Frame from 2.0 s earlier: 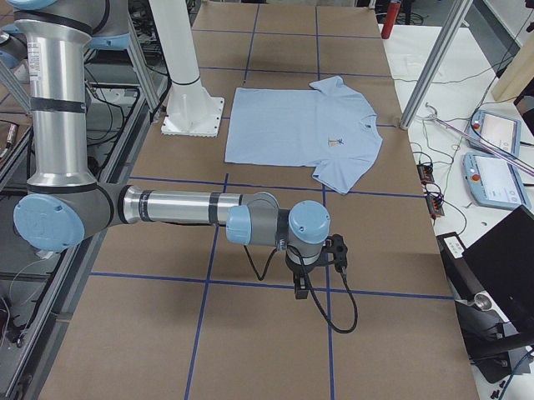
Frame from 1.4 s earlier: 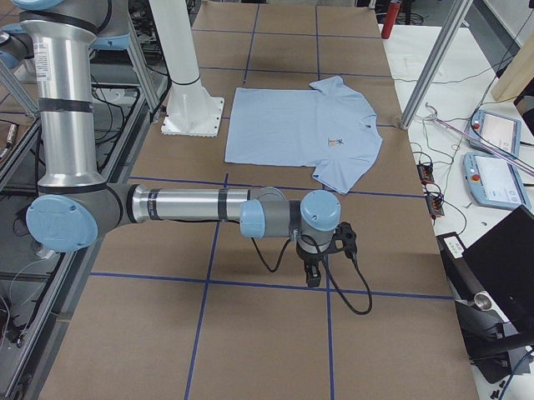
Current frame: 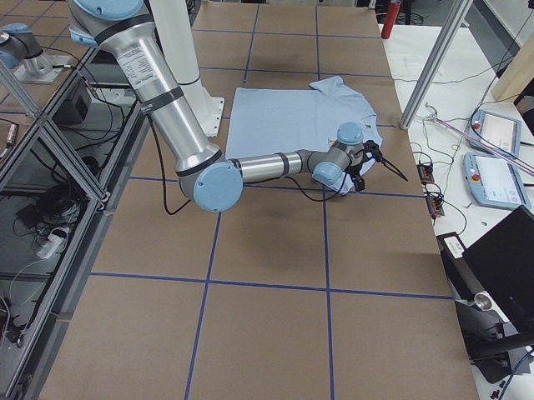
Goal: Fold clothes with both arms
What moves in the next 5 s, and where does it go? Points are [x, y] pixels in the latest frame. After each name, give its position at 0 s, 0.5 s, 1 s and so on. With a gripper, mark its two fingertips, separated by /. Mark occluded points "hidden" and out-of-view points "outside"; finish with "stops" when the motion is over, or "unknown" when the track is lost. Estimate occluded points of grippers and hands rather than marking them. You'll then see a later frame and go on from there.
robot's left gripper: outside/[320, 3] outside/[320, 3] outside/[320, 3] outside/[320, 3] outside/[321, 2] outside/[320, 2] outside/[319, 3] outside/[319, 3] outside/[319, 3] outside/[319, 3] [329, 7]/[327, 12]
robot's right gripper: [347, 172]/[357, 189] [345, 176]/[354, 193] [343, 181]/[351, 196] [342, 185]/[347, 194] [341, 188]/[343, 193] [342, 189]/[344, 194] [345, 186]/[345, 186] [342, 152]/[342, 152] [339, 127]/[339, 127] [347, 125]/[349, 132] [351, 122]/[353, 137]

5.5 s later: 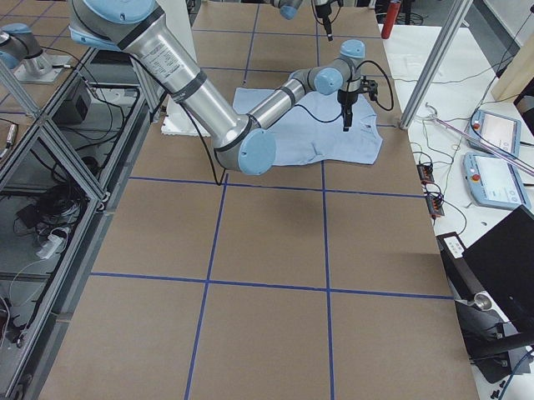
robot's left gripper: [328, 35]/[330, 40] [330, 58]/[334, 64] [332, 69]/[337, 76] [333, 73]/[338, 79] [335, 75]/[339, 81] [337, 77]/[339, 80] [338, 77]/[338, 77] [334, 76]/[334, 76] [346, 95]/[347, 96] [352, 97]/[354, 99] [347, 92]/[353, 100]
robot's right gripper: [343, 116]/[345, 131] [330, 115]/[332, 130] [328, 118]/[331, 133] [329, 121]/[331, 136] [330, 122]/[333, 138] [330, 124]/[333, 139] [330, 124]/[333, 140] [330, 126]/[333, 141] [329, 129]/[332, 144] [330, 132]/[333, 148] [332, 137]/[335, 153]

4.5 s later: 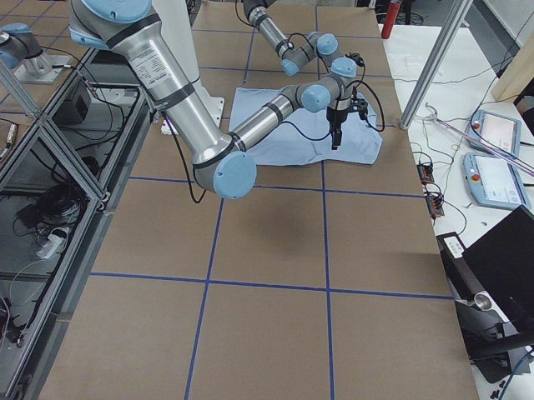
robot's left gripper: [351, 97]/[354, 100] [346, 92]/[353, 100] [323, 73]/[325, 82] [305, 57]/[304, 65] [298, 55]/[298, 62] stops
robot's right gripper: [331, 133]/[333, 148] [332, 136]/[335, 153] [307, 129]/[307, 146] [261, 133]/[259, 149] [236, 147]/[234, 164] [233, 149]/[232, 165] [234, 152]/[233, 162] [233, 158]/[233, 161] [233, 154]/[231, 163] [230, 153]/[228, 166] [228, 155]/[227, 165]

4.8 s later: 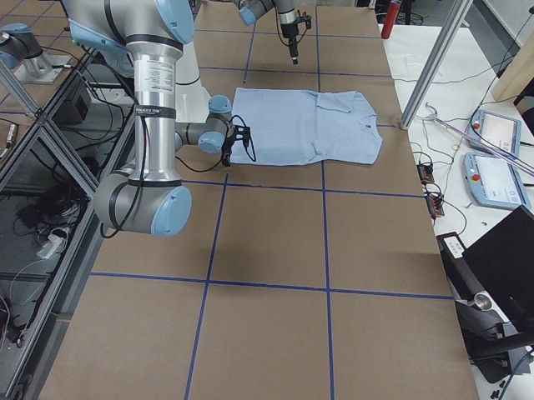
robot's left gripper: [296, 57]/[295, 65] [296, 57]/[296, 64] [296, 57]/[296, 65] [288, 63]/[288, 70] [253, 82]/[257, 90] [240, 84]/[245, 94] [238, 83]/[243, 93] stops
robot's right gripper: [229, 154]/[227, 166] [227, 156]/[227, 164] [227, 159]/[227, 159] [229, 153]/[229, 153] [234, 146]/[234, 147] [238, 145]/[238, 145] stops

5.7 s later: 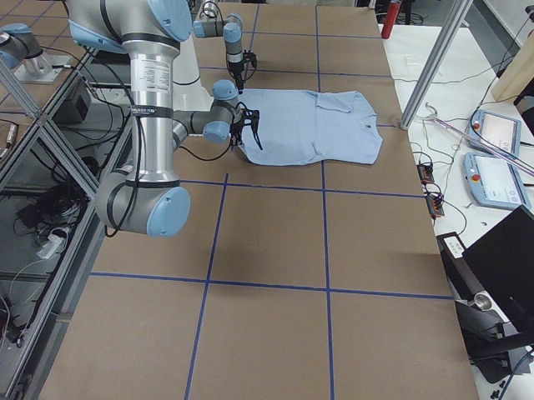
light blue T-shirt: [305, 127] [305, 127] [304, 127] [304, 126] [303, 126] [291, 122] [280, 118] [280, 119] [287, 119] [294, 119] [300, 119]
robot's left gripper: [238, 86]/[240, 94] [238, 88]/[240, 94] [239, 90]/[239, 92] [239, 91]/[239, 91] [236, 86]/[236, 86] [222, 74]/[222, 75] [213, 66]/[213, 66] [222, 63]/[222, 63] [244, 62]/[244, 62] [262, 62]/[262, 62] [293, 64]/[293, 64]
robot's right gripper: [240, 143]/[239, 144] [239, 143]/[239, 144] [239, 144]/[239, 144] [239, 144]/[239, 144] [235, 143]/[235, 143] [222, 137]/[222, 137] [205, 129]/[205, 130] [217, 125]/[217, 126] [261, 125]/[261, 125] [289, 125]/[289, 125] [305, 126]/[305, 127]

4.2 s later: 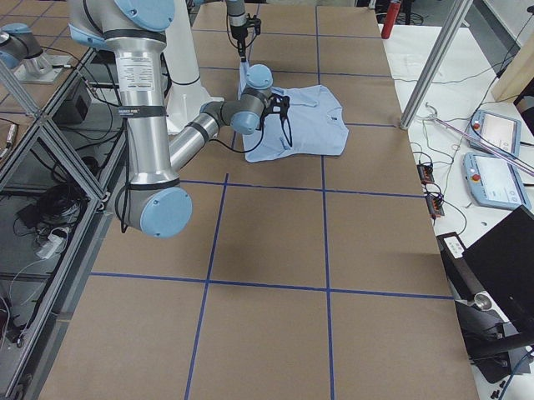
light blue T-shirt: [291, 119] [297, 119] [303, 118] [306, 118] stops
robot's left gripper: [251, 61]/[251, 61] [277, 63]/[277, 63] [303, 66]/[303, 67] [315, 69]/[315, 69] [323, 72]/[323, 72] [327, 74]/[327, 74] [328, 77]/[328, 77] [328, 77]/[328, 79] [326, 71]/[329, 81] stops
robot's right gripper: [277, 127]/[277, 128] [297, 124]/[297, 125] [314, 127]/[314, 127] [328, 132]/[328, 133] [335, 140]/[335, 140] [338, 142]/[338, 142] [337, 141]/[337, 142] [336, 142]/[336, 143] [331, 133]/[328, 147] [299, 134]/[296, 153] [286, 141]/[283, 159]

